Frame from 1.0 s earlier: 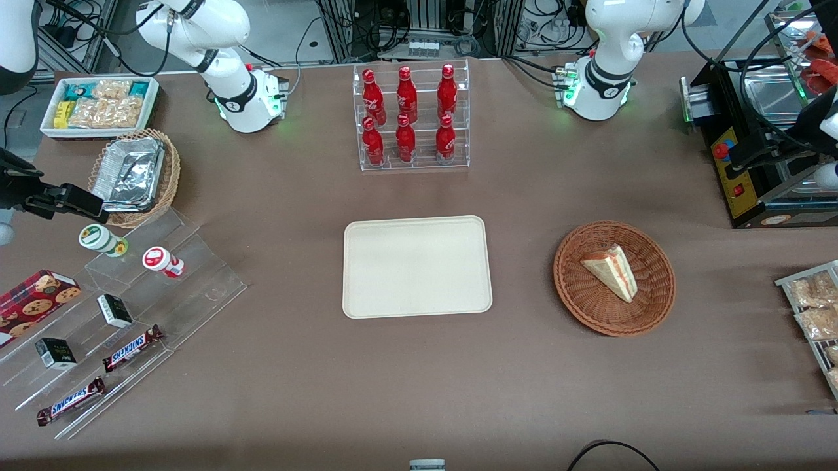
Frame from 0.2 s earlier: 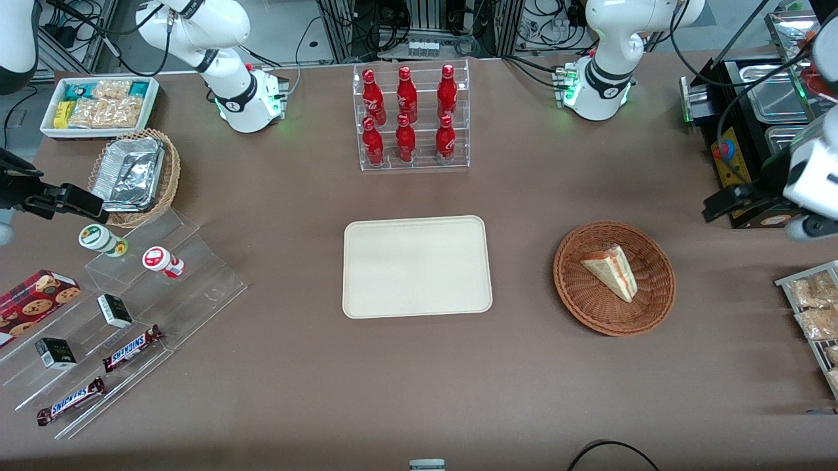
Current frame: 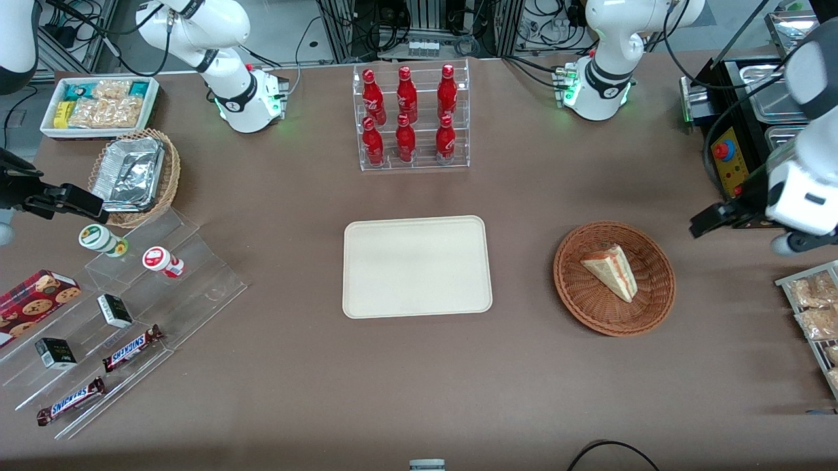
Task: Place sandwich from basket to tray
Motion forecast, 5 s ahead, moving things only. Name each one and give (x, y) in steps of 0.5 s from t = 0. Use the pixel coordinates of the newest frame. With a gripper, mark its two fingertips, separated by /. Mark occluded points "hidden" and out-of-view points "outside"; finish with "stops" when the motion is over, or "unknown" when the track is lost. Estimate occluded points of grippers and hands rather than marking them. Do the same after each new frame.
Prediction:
triangular sandwich: (611, 272) (611, 272) (611, 272) (611, 272) (611, 272) (611, 272) (611, 273) (620, 264) (581, 266) (496, 277) (435, 275)
gripper: (695, 232)/(740, 218) (652, 269)/(682, 247) (626, 278)/(653, 256) (608, 276)/(634, 254) (603, 274)/(629, 252) (597, 277)/(621, 256) (601, 272)/(613, 262) (617, 258)/(625, 252) (575, 252)/(582, 248) (485, 258)/(493, 257) (430, 258)/(438, 258)

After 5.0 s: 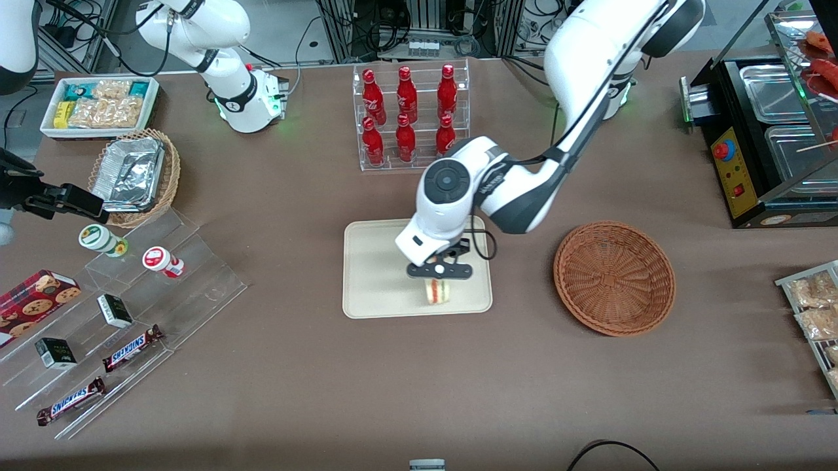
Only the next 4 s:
triangular sandwich: (437, 276) (415, 268) stops
gripper: (433, 259)/(440, 259) (412, 252)/(419, 252) (411, 254)/(417, 254) (403, 256)/(421, 257) (395, 251)/(433, 252) (464, 253)/(508, 245) (547, 233)/(597, 227) (632, 218)/(688, 214) (686, 205)/(743, 201)

